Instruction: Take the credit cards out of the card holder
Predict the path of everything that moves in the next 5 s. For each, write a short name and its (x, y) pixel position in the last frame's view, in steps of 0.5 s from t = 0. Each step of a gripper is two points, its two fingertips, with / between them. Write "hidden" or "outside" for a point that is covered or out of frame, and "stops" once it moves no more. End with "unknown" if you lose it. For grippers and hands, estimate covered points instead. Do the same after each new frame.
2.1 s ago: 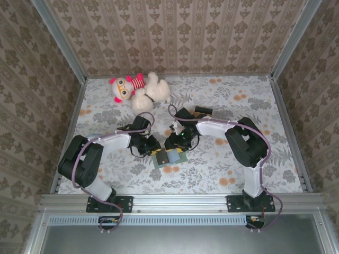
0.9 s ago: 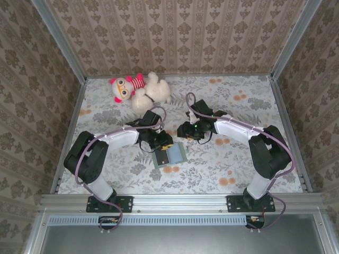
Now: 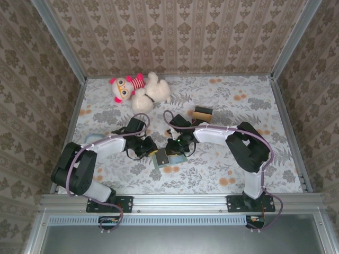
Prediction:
black credit card: (162, 156) (162, 156) (162, 156) (162, 157) (163, 157) (164, 157) (165, 157) (167, 155) (171, 151) (171, 134) (168, 125)
robot's left gripper: (155, 152)/(156, 151) (155, 153)/(156, 153) (155, 154)/(156, 153) (155, 154)/(156, 153) (155, 152)/(157, 150) (157, 155)/(158, 154) (157, 155)/(158, 154) (157, 155)/(159, 153) (157, 155)/(159, 153) (159, 138)/(166, 131) (166, 123)/(168, 120)
robot's right gripper: (167, 155)/(170, 155) (167, 154)/(169, 154) (166, 154)/(168, 154) (167, 154)/(167, 154) (168, 154)/(169, 154) (170, 153)/(170, 153) (168, 155)/(170, 155) (169, 154)/(170, 154) (175, 150)/(175, 150) (177, 130)/(177, 130) (172, 122)/(172, 122)

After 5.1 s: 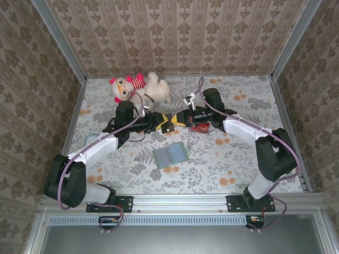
black credit card: (167, 123) (167, 119) (170, 116) (185, 103) (198, 103) (202, 108) stops
robot's left gripper: (166, 122)/(167, 120) (166, 116)/(166, 116) (164, 118)/(165, 116) (141, 137)/(151, 126) (133, 142)/(146, 131) (133, 145)/(146, 134) (134, 145)/(146, 134) (134, 145)/(147, 133) (134, 145)/(147, 134) (135, 148)/(147, 137) (148, 153)/(160, 144)
robot's right gripper: (172, 121)/(172, 121) (170, 116)/(171, 118) (169, 115)/(169, 116) (190, 101)/(190, 101) (200, 103)/(200, 102) (202, 107)/(202, 106) (204, 110)/(204, 109) (203, 111)/(203, 109) (201, 103)/(204, 97) (202, 90)/(211, 87) (180, 126)/(189, 127)

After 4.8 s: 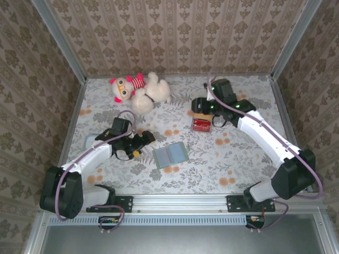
robot's left gripper: (141, 152)/(154, 141) (152, 156)/(161, 148) (155, 157)/(162, 151) (157, 154)/(162, 151) (158, 154)/(161, 151) (155, 155)/(158, 153) (156, 156)/(158, 155) (157, 155)/(159, 154) (159, 154)/(163, 152) (164, 149)/(166, 148) (167, 147)/(170, 145)
robot's right gripper: (193, 105)/(203, 105) (174, 141)/(183, 141) (177, 149)/(185, 150) stops

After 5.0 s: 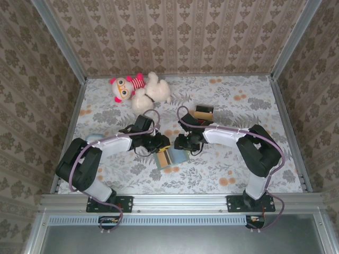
red credit card: hidden (173, 154) (175, 154) (175, 154) (176, 154) (176, 153) (173, 154) (170, 154) (166, 153) (165, 135) (168, 118)
robot's left gripper: (167, 147)/(170, 145) (170, 146)/(175, 142) (164, 147)/(169, 142) (165, 151)/(169, 148) (168, 152)/(170, 150) (169, 151)/(170, 150) (168, 151)/(168, 151) (164, 151)/(164, 151) (159, 151)/(159, 151) (156, 129)/(156, 129) (164, 112)/(164, 112)
robot's right gripper: (177, 148)/(185, 149) (179, 139)/(187, 141) (177, 141)/(182, 142) (177, 148)/(182, 149) (177, 150)/(182, 150) (177, 150)/(181, 150) (176, 150)/(181, 150) (176, 150)/(180, 150) (176, 149)/(180, 150) (170, 125)/(181, 127) (171, 111)/(176, 117)

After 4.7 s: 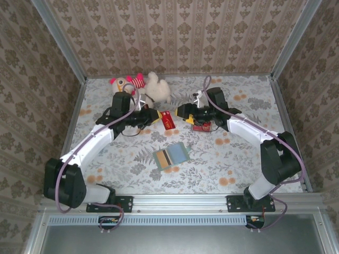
red credit card: (167, 120) (169, 116) (176, 113) (188, 111) (196, 114) (200, 120) (202, 123) (202, 123) (202, 123) (202, 123) hidden
robot's left gripper: (161, 117)/(161, 117) (164, 111)/(164, 111) (162, 112)/(163, 110) (140, 131)/(151, 121) (134, 139)/(147, 129) (133, 142)/(147, 132) (133, 145)/(147, 135) (133, 145)/(147, 135) (134, 147)/(148, 137) (147, 157)/(158, 149) (153, 157)/(159, 153)
robot's right gripper: (175, 115)/(183, 120) (170, 109)/(173, 113) (171, 111)/(171, 111) (186, 103)/(186, 103) (199, 116)/(199, 115) (201, 119)/(201, 119) (200, 122)/(200, 120) (199, 120)/(200, 116) (194, 104)/(199, 102) (177, 129)/(183, 129) (167, 151)/(171, 151)

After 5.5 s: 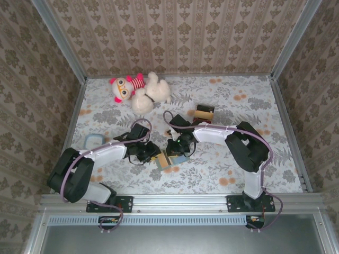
orange card with black stripe: (164, 159) (164, 159) (164, 159) (165, 157) (166, 156) (167, 156) (168, 156) (172, 154) stops
robot's left gripper: (156, 157)/(159, 154) (157, 158)/(159, 156) (157, 158)/(159, 157) (157, 158)/(158, 157) (156, 158)/(159, 156) (159, 152)/(160, 152) (161, 154)/(161, 154) (160, 155)/(160, 155) (159, 154)/(160, 153) (166, 149)/(166, 149) (166, 153)/(166, 153)
robot's right gripper: (168, 156)/(170, 156) (169, 157)/(171, 157) (168, 157)/(170, 157) (169, 157)/(170, 157) (172, 153)/(173, 153) (174, 153)/(174, 153) (174, 153)/(174, 153) (179, 150)/(179, 150) (176, 151)/(179, 152) stops

